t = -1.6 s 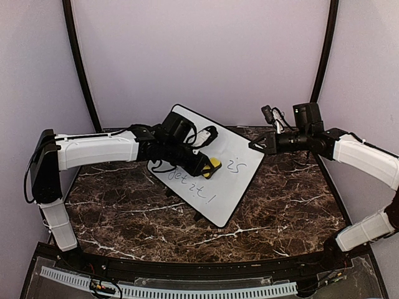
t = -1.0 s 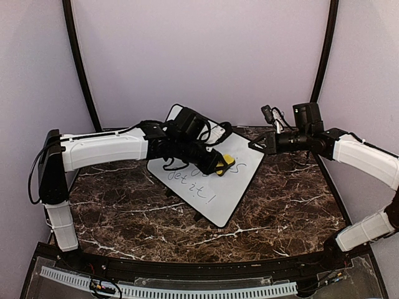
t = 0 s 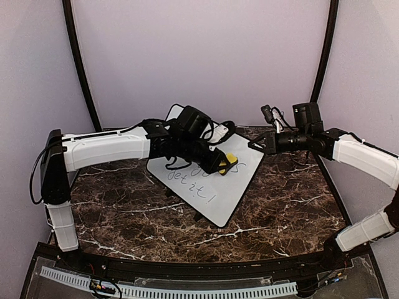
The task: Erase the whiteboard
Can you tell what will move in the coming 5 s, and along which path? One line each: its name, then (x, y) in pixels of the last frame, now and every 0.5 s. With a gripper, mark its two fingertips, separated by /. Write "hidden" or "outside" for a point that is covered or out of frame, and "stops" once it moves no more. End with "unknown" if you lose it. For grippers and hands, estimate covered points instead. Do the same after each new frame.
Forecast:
yellow and black eraser: (228, 164) (230, 162) (233, 160) (223, 187) (230, 176) (226, 174) (227, 171) (231, 166) (228, 169) (237, 170) (238, 164)
robot's left gripper: (224, 162)/(228, 165) (218, 170)/(222, 174) (227, 159)/(231, 162) (220, 182)/(223, 186) (225, 175)/(229, 178) (223, 162)/(227, 165) (223, 174)/(227, 177) (231, 162)/(235, 165) (223, 167)/(227, 171) (233, 165)/(237, 169) (233, 163)/(237, 167)

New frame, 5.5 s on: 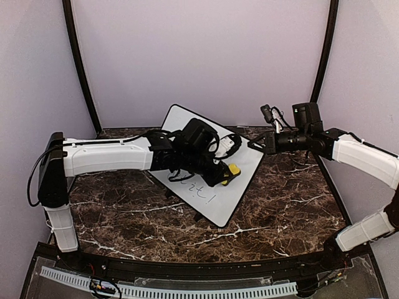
yellow and black eraser: (231, 174) (237, 163) (233, 168) (215, 154) (203, 155) (217, 166) (227, 177) (220, 186) (181, 154) (157, 139) (156, 145)
robot's left gripper: (226, 171)/(230, 175) (232, 161)/(236, 165) (227, 165)/(231, 169) (210, 151)/(215, 154) (194, 153)/(198, 156) (218, 165)/(222, 169) (226, 174)/(230, 179) (216, 182)/(219, 187) (168, 142)/(172, 144) (153, 135)/(157, 137) (151, 144)/(155, 147)
robot's right gripper: (248, 145)/(249, 145) (248, 145)/(249, 145) (248, 145)/(249, 145) (248, 145)/(248, 145) (247, 144)/(247, 144) (246, 144)/(247, 144) (246, 144)/(247, 144) (246, 144)/(247, 144) (246, 144)/(247, 144) (255, 145)/(255, 145) (256, 145)/(257, 145)

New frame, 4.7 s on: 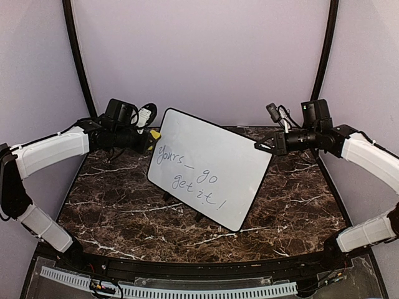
yellow and black eraser: (153, 140) (158, 150) (159, 156) (158, 164) (159, 144) (155, 161) (160, 148) (158, 159) (160, 159) (163, 151) (161, 157)
robot's left gripper: (149, 139)/(154, 141) (154, 148)/(158, 151) (156, 153)/(161, 155) (155, 166)/(159, 168) (157, 142)/(161, 143) (152, 163)/(156, 164) (158, 145)/(162, 146) (154, 164)/(158, 165) (160, 153)/(164, 153) (159, 154)/(163, 154) (158, 162)/(162, 162)

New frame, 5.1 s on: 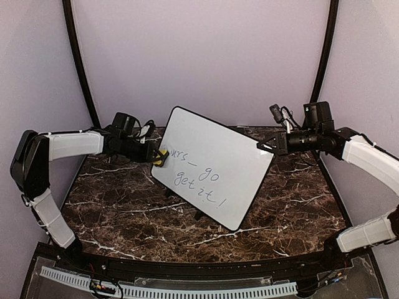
yellow and black eraser: (161, 158) (158, 157) (156, 161) (157, 150) (155, 162) (157, 159) (160, 160) (161, 162) (162, 163) (166, 151) (164, 157)
robot's left gripper: (159, 158)/(163, 157) (159, 144)/(162, 143) (153, 168)/(157, 167) (156, 150)/(159, 149) (153, 169)/(157, 168) (157, 155)/(160, 154) (159, 163)/(163, 162) (164, 148)/(168, 147) (161, 164)/(165, 163) (164, 149)/(168, 149) (160, 166)/(164, 166)

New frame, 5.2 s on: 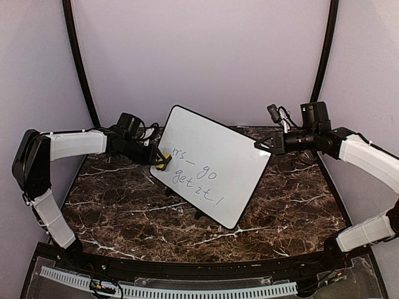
yellow and black eraser: (163, 161) (166, 156) (169, 152) (167, 159) (169, 146) (167, 155) (168, 161) (168, 161) (171, 155) (170, 157) (173, 151)
robot's left gripper: (162, 161)/(166, 161) (165, 156)/(168, 156) (165, 157)/(169, 157) (166, 157)/(169, 157) (167, 149)/(171, 149) (165, 157)/(169, 157) (167, 159)/(171, 159) (168, 156)/(172, 157) (168, 158)/(172, 158) (170, 152)/(174, 152) (169, 156)/(173, 156)

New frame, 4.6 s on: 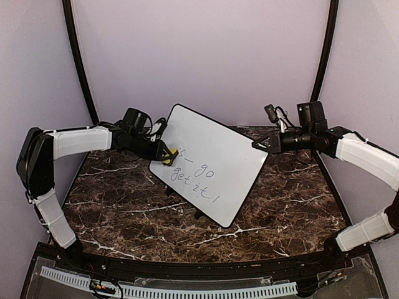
yellow and black eraser: (170, 157) (173, 150) (170, 161) (171, 163) (175, 153) (172, 162) (175, 152) (173, 161) (177, 152) (175, 160) (176, 157)

